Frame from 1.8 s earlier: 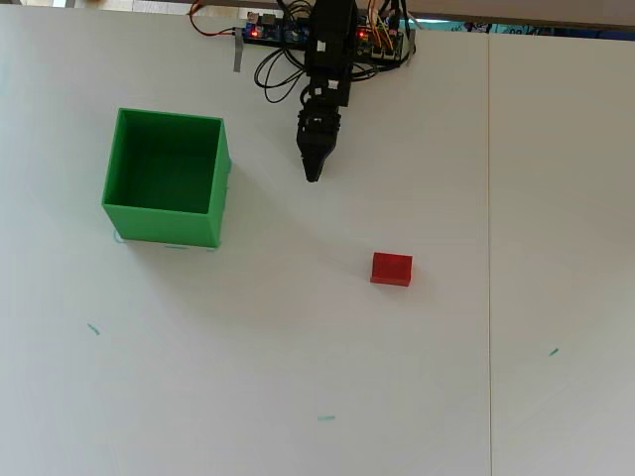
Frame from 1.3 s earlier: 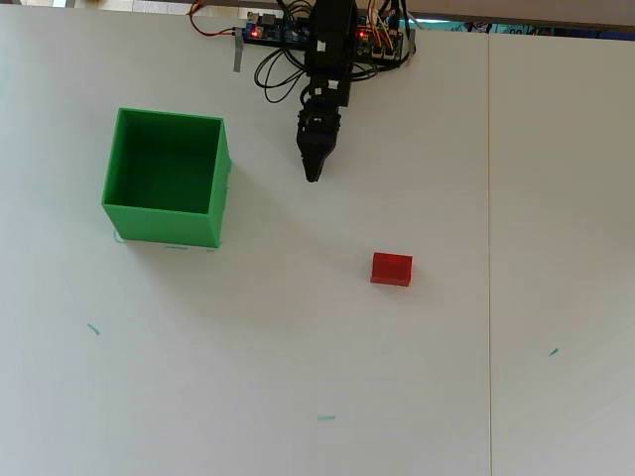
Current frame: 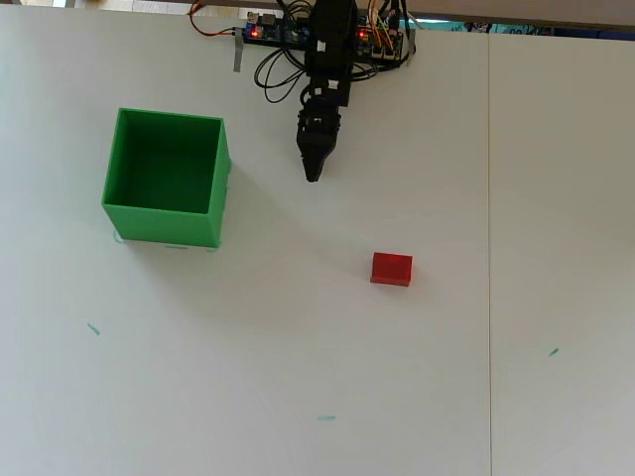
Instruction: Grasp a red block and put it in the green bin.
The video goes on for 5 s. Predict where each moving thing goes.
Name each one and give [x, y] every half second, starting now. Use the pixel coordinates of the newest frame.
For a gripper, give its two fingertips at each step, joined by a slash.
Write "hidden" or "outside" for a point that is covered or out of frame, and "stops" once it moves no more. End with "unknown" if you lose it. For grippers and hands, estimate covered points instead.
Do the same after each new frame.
black gripper: [312, 180]/[314, 178] [314, 181]/[316, 178] [349, 213]/[343, 202] [380, 241]/[367, 223] [390, 253]/[382, 235] [401, 264]/[397, 246] [398, 278]/[396, 256] [397, 291]/[396, 266] [403, 293]/[399, 262] [408, 296]/[402, 260] [406, 298]/[399, 259]

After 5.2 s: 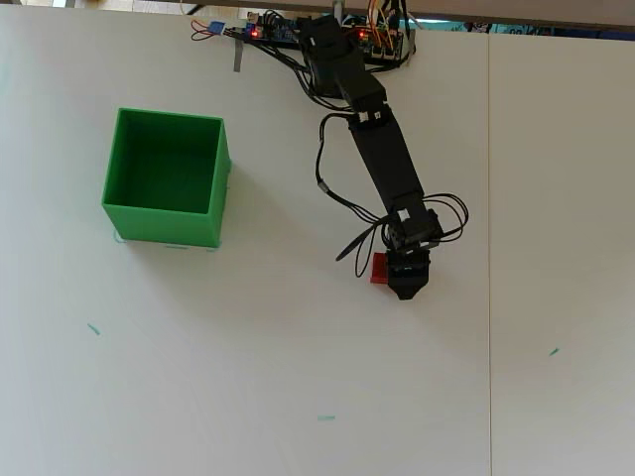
red block: [392, 269] [388, 272] [380, 257] [283, 134] [225, 120] [176, 122] [152, 111] [151, 120] [150, 162] [149, 203] [149, 203]
black gripper: [405, 298]/[397, 259] [398, 292]/[394, 263] [388, 279]/[386, 252] [284, 152]/[290, 131] [222, 139]/[234, 122] [170, 139]/[186, 123] [144, 127]/[164, 113] [143, 136]/[162, 120] [144, 129]/[163, 124] [145, 123]/[165, 128] [232, 124]/[246, 136]

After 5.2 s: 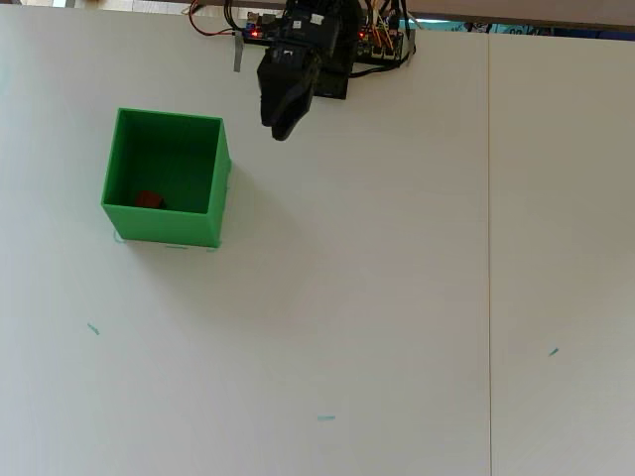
black gripper: [267, 125]/[279, 139] [293, 160]/[307, 163] [306, 184]/[321, 177] [313, 184]/[326, 175] [315, 181]/[327, 173] [322, 181]/[326, 177] stops

